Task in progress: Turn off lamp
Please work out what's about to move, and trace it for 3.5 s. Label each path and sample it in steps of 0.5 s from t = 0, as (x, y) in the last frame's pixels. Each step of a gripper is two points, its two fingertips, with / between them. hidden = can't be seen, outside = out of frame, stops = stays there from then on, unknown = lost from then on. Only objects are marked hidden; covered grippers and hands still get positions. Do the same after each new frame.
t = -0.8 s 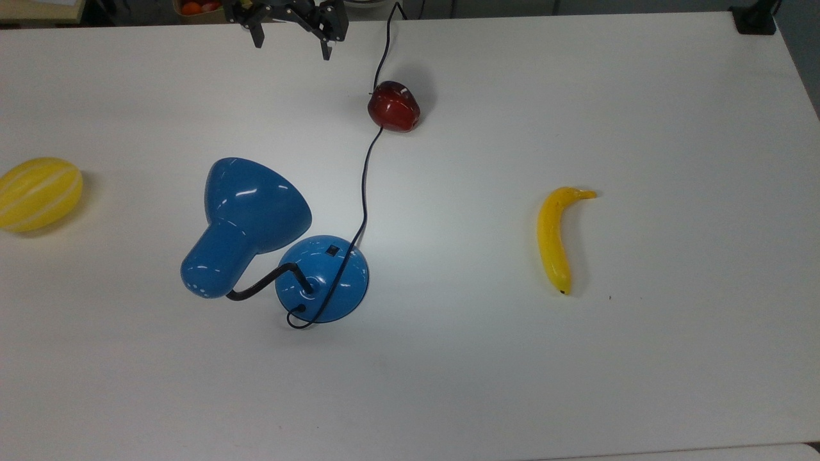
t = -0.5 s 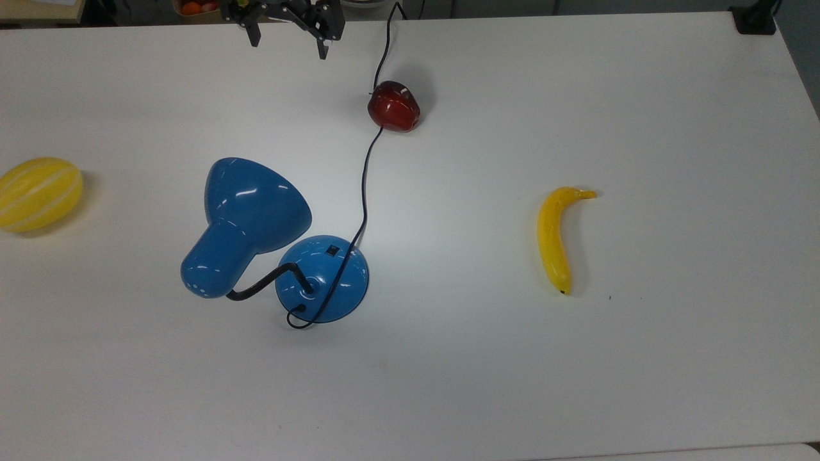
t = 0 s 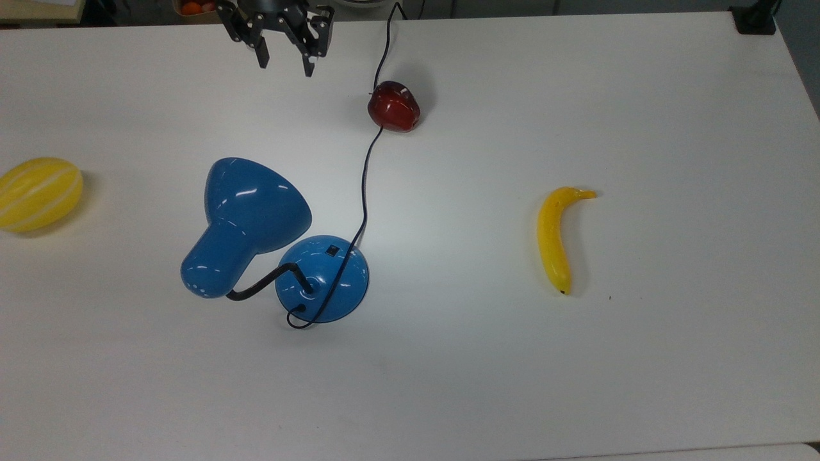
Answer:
gripper: (267, 66)/(309, 73) (293, 133)/(293, 133) (303, 196)/(304, 196) (315, 240)/(316, 241) (326, 252)/(327, 252) (338, 252)/(338, 252) (348, 249)/(349, 249) (346, 231)/(348, 231)

